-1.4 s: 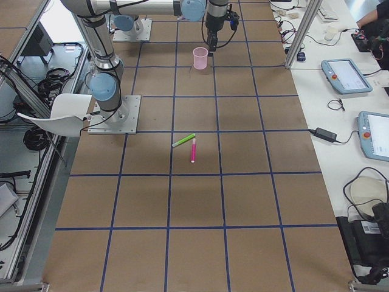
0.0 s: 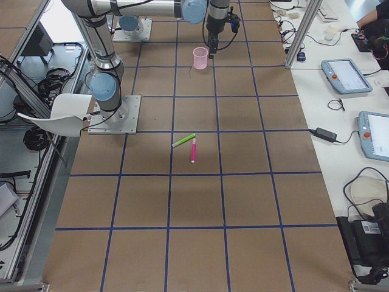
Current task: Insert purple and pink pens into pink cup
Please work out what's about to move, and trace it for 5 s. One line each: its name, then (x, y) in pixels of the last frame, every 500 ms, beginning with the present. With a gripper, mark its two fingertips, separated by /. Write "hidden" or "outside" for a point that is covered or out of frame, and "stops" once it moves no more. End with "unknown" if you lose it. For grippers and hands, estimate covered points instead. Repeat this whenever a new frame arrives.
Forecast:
pink pen: (193, 150) (193, 150) (193, 150) (193, 150) (193, 150) (193, 150) (193, 150) (193, 150) (194, 151) (195, 152) (200, 139)
purple pen: hidden hidden hidden (185, 18) (185, 18) (185, 18) (185, 18) (185, 18) (186, 16) (188, 13) (188, 10)
robot's left gripper: outside outside outside/(196, 5) (190, 7)/(194, 12) (189, 10)/(193, 15) (189, 12)/(192, 16) (189, 13)/(192, 17) (190, 15)/(192, 18) (190, 16)/(191, 17) (192, 13)/(193, 14) (195, 6)/(195, 7)
robot's right gripper: (209, 46)/(210, 58) (210, 55)/(215, 68) (206, 80)/(218, 93) (199, 115)/(215, 125) (195, 140)/(214, 145) (193, 151)/(211, 154) (189, 154)/(207, 156) (185, 157)/(203, 157) (184, 156)/(200, 157) (189, 158)/(196, 158) (201, 155)/(204, 155)

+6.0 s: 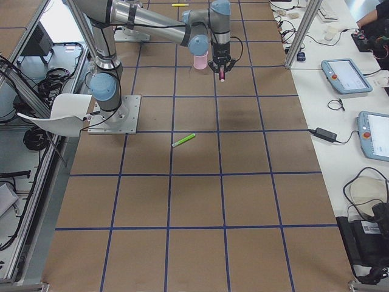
pink pen: (222, 72) (211, 59) (204, 51) (202, 51) (201, 51) (200, 56) stops
robot's left gripper: outside outside outside outside outside outside outside outside/(206, 0) (215, 8)/(216, 9) (214, 16)/(215, 17) (212, 25)/(213, 27)
robot's right gripper: (221, 80)/(224, 79) (209, 61)/(212, 61) (202, 57)/(204, 56) (200, 54)/(202, 54) (200, 53)/(203, 53) (201, 55)/(203, 54) (196, 52)/(209, 50) (209, 51)/(224, 51) (216, 50)/(224, 59) (217, 45)/(217, 58) (216, 36)/(214, 51)

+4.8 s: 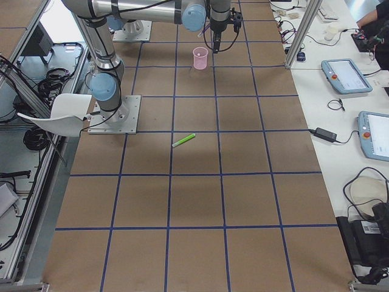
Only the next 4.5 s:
purple pen: (204, 31) (203, 41) (202, 47) (201, 50) (201, 53) (200, 55) stops
robot's left gripper: (212, 21)/(213, 23) (213, 29)/(214, 31) (211, 36)/(211, 38) (210, 40)/(210, 42) (208, 41)/(209, 45) (208, 35)/(210, 43) (210, 18)/(212, 27) outside/(209, 1) outside outside
robot's right gripper: (216, 38)/(215, 52) (214, 36)/(212, 51) (211, 40)/(209, 53) (209, 42)/(207, 54) (207, 40)/(204, 52) stops

